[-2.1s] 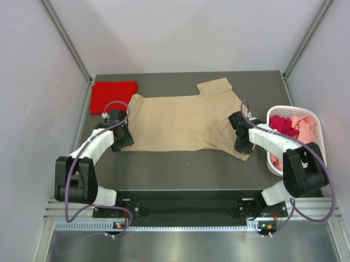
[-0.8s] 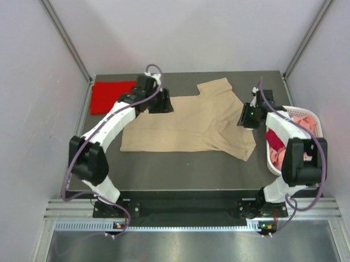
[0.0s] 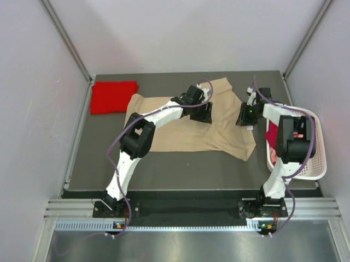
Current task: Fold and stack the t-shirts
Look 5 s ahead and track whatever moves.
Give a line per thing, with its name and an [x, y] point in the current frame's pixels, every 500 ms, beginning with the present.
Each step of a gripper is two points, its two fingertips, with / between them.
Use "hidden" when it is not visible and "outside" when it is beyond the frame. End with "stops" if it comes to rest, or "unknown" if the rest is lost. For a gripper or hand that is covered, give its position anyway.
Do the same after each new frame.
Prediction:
robot's left gripper: [203, 121]/[211, 123] [208, 122]/[216, 123] [213, 123]/[213, 123] [210, 117]/[210, 117] [204, 119]/[204, 119] [202, 117]/[202, 117] [199, 118]/[199, 118] [196, 118]/[196, 118] [187, 115]/[195, 114] [157, 135]/[166, 133] [131, 145]/[139, 138]
robot's right gripper: [237, 124]/[241, 125] [237, 123]/[239, 123] [237, 121]/[237, 121] [236, 113]/[236, 113] [231, 107]/[231, 107] [230, 105]/[230, 105] [228, 100]/[228, 100] [224, 100]/[224, 100] [234, 97]/[241, 97] [244, 133]/[252, 132] [246, 138]/[253, 136]

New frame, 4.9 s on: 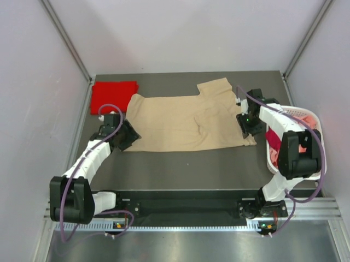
robot's left gripper: [132, 144]/[140, 137] [122, 155]/[130, 146] [124, 149]/[126, 146] [123, 147]/[123, 147] [121, 152]/[121, 152] [115, 154]/[121, 147] [119, 118]/[127, 114] [122, 110]/[129, 106] [121, 104]/[128, 101] [122, 104]/[130, 101] [124, 102]/[131, 99]
robot's right gripper: [245, 138]/[252, 136] [247, 139]/[253, 137] [249, 144]/[254, 142] [256, 143]/[257, 143] [256, 150]/[257, 149] [253, 139]/[259, 135] [231, 100]/[238, 99] [223, 87]/[231, 87] [226, 86]/[233, 89] [223, 86]/[226, 87] [220, 86]/[220, 86]

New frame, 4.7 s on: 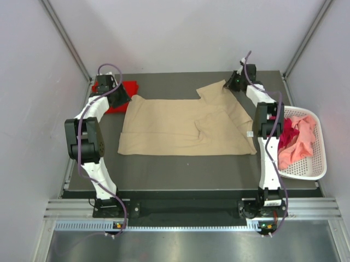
robot's left gripper: [123, 104]/[131, 100] [123, 101]/[130, 97] [122, 111]/[129, 107] [125, 114]/[132, 110] [126, 114]/[132, 109] [127, 115]/[133, 110] [127, 114]/[134, 110] [127, 114]/[134, 110] [127, 113]/[133, 108] [126, 112]/[133, 108] [124, 96]/[131, 94]
robot's right gripper: [223, 87]/[223, 87] [222, 86]/[222, 86] [226, 114]/[229, 114] [231, 99]/[236, 99] [230, 102]/[235, 103] [232, 104]/[236, 105] [227, 110]/[231, 110] [229, 108]/[234, 108] [233, 109]/[238, 109] [234, 109]/[235, 109] [234, 103]/[234, 103]

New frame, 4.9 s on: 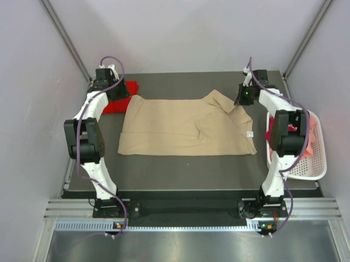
tan t-shirt: [188, 126] [188, 126] [188, 126] [188, 126] [188, 126] [188, 127] [188, 129] [188, 131] [188, 133] stops
robot's left gripper: [123, 98]/[130, 95] [128, 95]/[135, 95] [129, 95]/[136, 94] [132, 95]/[138, 94] [133, 95]/[138, 94] [135, 97]/[135, 97] [131, 94]/[131, 94] [128, 106]/[128, 106] [125, 112]/[125, 112] [123, 123]/[123, 123] [118, 120]/[124, 118]
robot's right gripper: [234, 105]/[235, 105] [231, 106]/[231, 106] [231, 105]/[231, 105] [231, 105]/[231, 105] [232, 105]/[232, 105] [232, 105]/[232, 105] [244, 96]/[244, 96] [249, 112]/[249, 112] [253, 121]/[253, 121] [251, 132]/[251, 132] [239, 128]/[246, 125]

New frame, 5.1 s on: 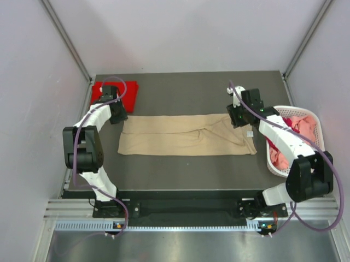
robot's left gripper: [119, 122]/[125, 120] [122, 129]/[125, 128] [122, 121]/[126, 119] [126, 113]/[130, 111] [128, 120]/[133, 117] [148, 124]/[153, 122] [152, 121]/[157, 119] [147, 120]/[151, 118] [145, 118]/[150, 115] [170, 116]/[175, 114] [203, 143]/[208, 143]
robot's right gripper: [233, 123]/[240, 120] [228, 130]/[233, 129] [223, 129]/[230, 126] [220, 129]/[223, 127] [216, 135]/[216, 135] [217, 141]/[224, 138] [243, 119]/[250, 120] [243, 117]/[244, 118] [244, 109]/[248, 110] [248, 115]/[254, 116] [240, 146]/[244, 147]

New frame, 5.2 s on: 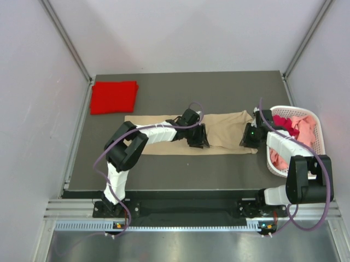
robot's left gripper: [204, 147]/[209, 146] [206, 145]/[211, 144] [210, 144]/[210, 144] [208, 142]/[208, 142] [203, 145]/[206, 145] [173, 119]/[177, 117] [155, 118]/[159, 117] [155, 118]/[159, 116] [155, 118]/[159, 116] [155, 118]/[158, 116] [152, 117]/[156, 115]
robot's right gripper: [241, 144]/[244, 145] [242, 146]/[246, 147] [244, 148]/[244, 148] [244, 147]/[244, 147] [242, 152]/[245, 153] [243, 113]/[243, 113] [248, 116]/[249, 116] [247, 109]/[251, 110] [244, 109]/[249, 111] [246, 113]/[246, 113] [245, 113]/[246, 113]

